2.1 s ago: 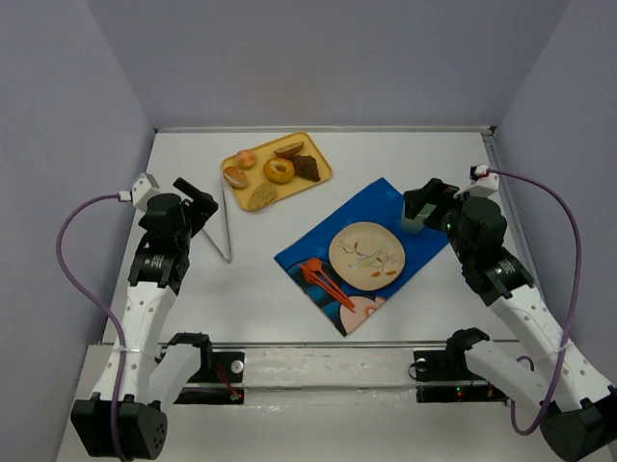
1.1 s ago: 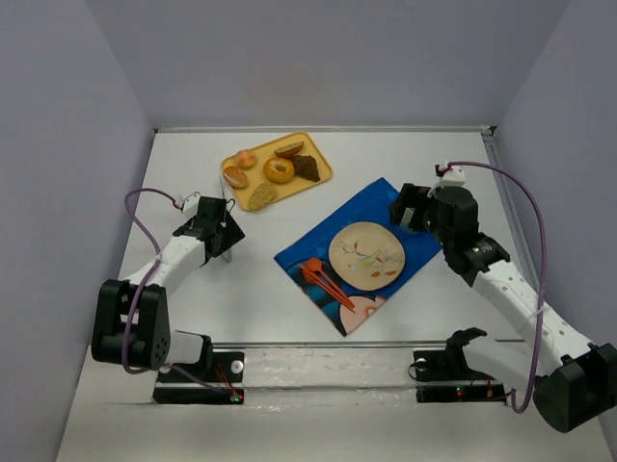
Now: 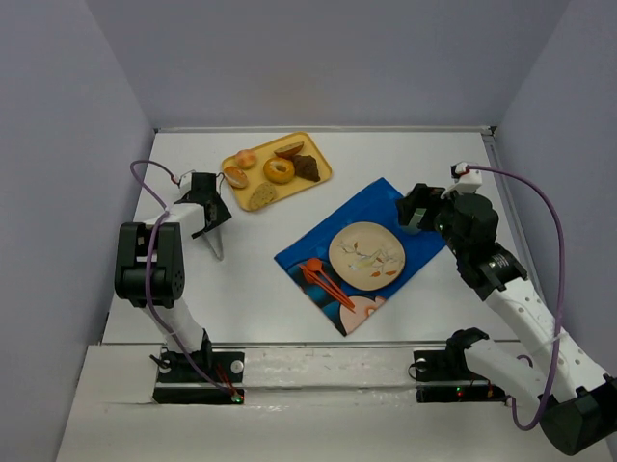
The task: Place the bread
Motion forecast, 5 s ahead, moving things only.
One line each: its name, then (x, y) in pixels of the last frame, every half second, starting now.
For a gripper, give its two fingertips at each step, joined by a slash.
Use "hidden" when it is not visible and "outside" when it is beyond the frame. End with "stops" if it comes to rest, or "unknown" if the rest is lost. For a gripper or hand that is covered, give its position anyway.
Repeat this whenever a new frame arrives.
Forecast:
metal tongs: (210, 220) (216, 215) (232, 197) (251, 204) (251, 210) (254, 201) (255, 190) (327, 228) (356, 258) (338, 231) (286, 188)
seeded bread slice: (262, 195) (262, 195) (262, 195) (262, 195) (262, 195) (261, 180) (259, 162) (347, 202) (376, 246) (379, 263) (378, 261)
robot's left gripper: (201, 230)/(221, 219) (201, 218)/(213, 211) (224, 203)/(237, 196) (243, 214)/(258, 209) (244, 213)/(260, 211) (252, 215)/(260, 215) (251, 197)/(259, 196) (320, 227)/(327, 229) (348, 266)/(359, 272) (351, 244)/(366, 251) (273, 193)/(289, 190)
robot's right gripper: (398, 199)/(431, 200) (403, 200)/(436, 200) (402, 202)/(435, 202) (401, 202)/(434, 203) (401, 202)/(435, 203) (401, 202)/(435, 204) (403, 201)/(437, 203) (407, 199)/(441, 202) (409, 201)/(443, 204) stops

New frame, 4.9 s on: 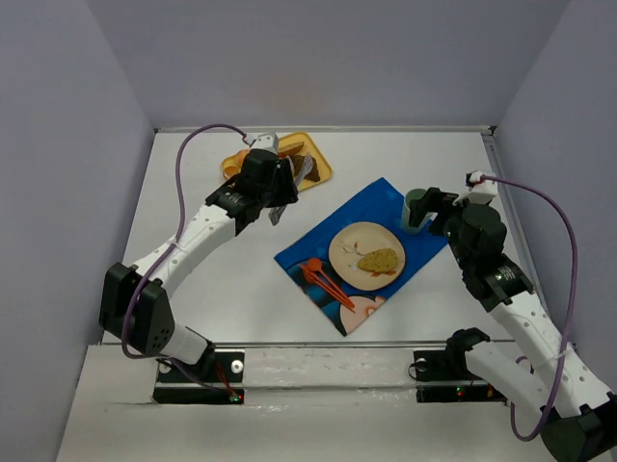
metal tongs: (290, 187) (263, 197) (267, 188) (261, 180) (259, 179) (259, 179) (289, 204) (321, 240) (326, 246) (270, 210) (212, 202)
golden bagel: (279, 170) (274, 166) (272, 164) (270, 162) (270, 161) (271, 161) (314, 180) (356, 225) (362, 241) stops
robot's left gripper: (281, 193)/(298, 191) (257, 204)/(272, 200) (259, 198)/(274, 192) (254, 189)/(268, 182) (254, 188)/(265, 179) (257, 185)/(264, 180) (268, 204)/(275, 200) (320, 243)/(328, 245) (317, 251)/(333, 255) (282, 221)/(299, 220) (187, 210)/(202, 199)

